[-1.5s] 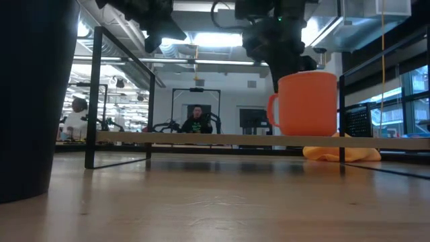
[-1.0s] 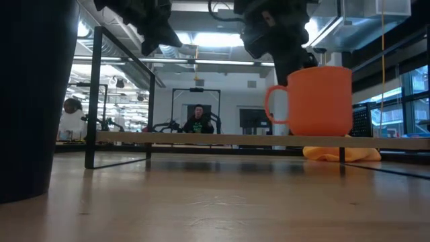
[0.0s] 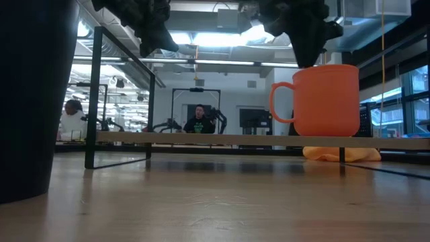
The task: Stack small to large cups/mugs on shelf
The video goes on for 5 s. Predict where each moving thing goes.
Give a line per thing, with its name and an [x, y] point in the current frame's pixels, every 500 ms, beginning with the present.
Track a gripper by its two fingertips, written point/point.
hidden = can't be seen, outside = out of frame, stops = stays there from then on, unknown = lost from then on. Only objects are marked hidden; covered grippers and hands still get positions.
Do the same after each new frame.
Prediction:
orange mug: [323, 101] [323, 101] [323, 101] [323, 101] [307, 103] [318, 104] [317, 103] [303, 104] stops
right gripper: [303, 72]/[308, 72] [313, 78]/[319, 78] [324, 84]/[330, 84] [327, 101]/[334, 101] [308, 104]/[314, 104] [306, 102]/[312, 102] [302, 97]/[307, 97] [285, 81]/[289, 81] [281, 77]/[285, 77] [277, 75]/[282, 75] [274, 73]/[278, 73]

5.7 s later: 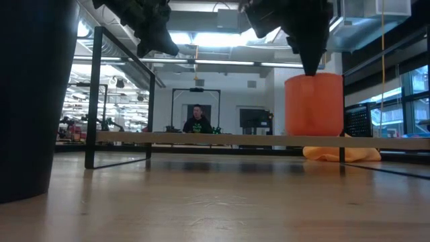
left gripper: [140, 57]/[177, 54] [140, 57]/[177, 54] [140, 57]/[177, 54] [140, 57]/[177, 54] [139, 57]/[177, 55] [139, 57]/[177, 55] [121, 43]/[156, 36] [95, 28]/[125, 15] [75, 21]/[99, 9] [67, 17]/[87, 10] outside
right gripper: [308, 76]/[312, 76] [330, 75]/[335, 75] [297, 72]/[301, 72] [296, 91]/[300, 91] [306, 96]/[310, 96] [271, 92]/[275, 92] [261, 57]/[265, 56] [259, 21]/[265, 20] outside outside outside

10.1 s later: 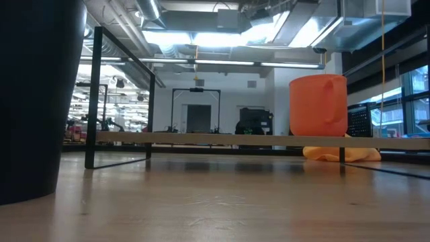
red mug with white handle: hidden hidden hidden [131, 0] [164, 6] [194, 31] [206, 65] [206, 72] [205, 79] [204, 81] [205, 84]
left gripper: outside outside outside outside outside outside [195, 44]/[196, 52] [195, 53]/[196, 60] [196, 61]/[196, 68] [196, 62]/[196, 69] [196, 66]/[196, 73]

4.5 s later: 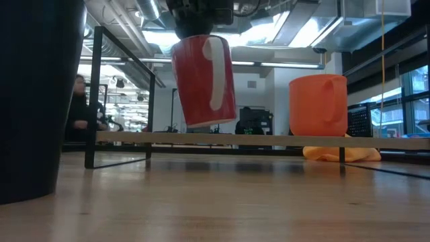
red mug with white handle: [204, 81] [205, 84] [198, 88] [197, 89] [197, 89] [197, 89] [197, 89] [215, 91] [226, 91] [230, 92] [234, 92]
left gripper: [196, 62]/[196, 69] [196, 66]/[196, 73] [192, 69]/[191, 75] [203, 60]/[201, 66] [177, 47]/[175, 46] [161, 51]/[155, 43] [152, 75]/[142, 65] [180, 68]/[150, 58] [191, 83]/[158, 72] [172, 72]/[148, 61] [152, 61]/[138, 51]

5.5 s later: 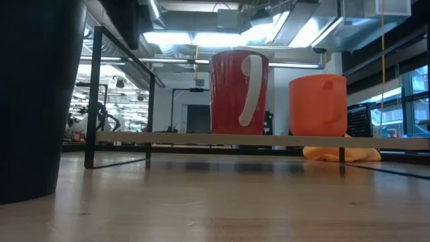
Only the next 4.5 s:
tall black cup: [32, 91] [32, 91] [32, 91] [32, 91] [32, 91] [32, 91] [29, 87] [26, 82] [46, 34] [152, 24]
left gripper: [133, 49]/[128, 40] [103, 47]/[95, 42] [72, 45]/[63, 43] [52, 55]/[42, 55] [52, 59]/[42, 59] [50, 64]/[44, 64] [45, 66]/[40, 66] [40, 67]/[37, 67] [67, 27]/[64, 27] outside

